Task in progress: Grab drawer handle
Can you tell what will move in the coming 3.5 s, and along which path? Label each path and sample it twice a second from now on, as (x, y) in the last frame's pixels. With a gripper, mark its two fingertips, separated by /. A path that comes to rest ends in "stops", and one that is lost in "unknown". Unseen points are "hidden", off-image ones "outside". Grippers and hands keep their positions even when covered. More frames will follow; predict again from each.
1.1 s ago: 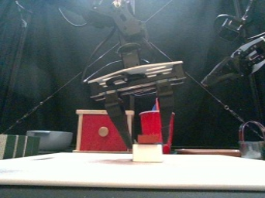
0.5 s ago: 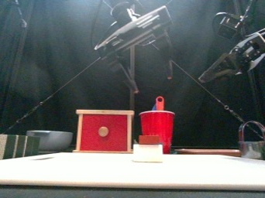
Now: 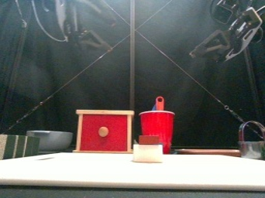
left gripper: (111, 50)/(114, 24) (91, 56)/(87, 36) (87, 63)/(84, 44) (87, 86)/(92, 61) (93, 118)/(104, 93) (94, 133)/(110, 109) (97, 136)/(110, 117) (100, 138)/(111, 125)
right gripper: (190, 54)/(193, 57) (189, 53)/(191, 56) (175, 52)/(177, 55) (127, 71)/(129, 74) (98, 99)/(100, 102) (92, 112)/(93, 114) stops

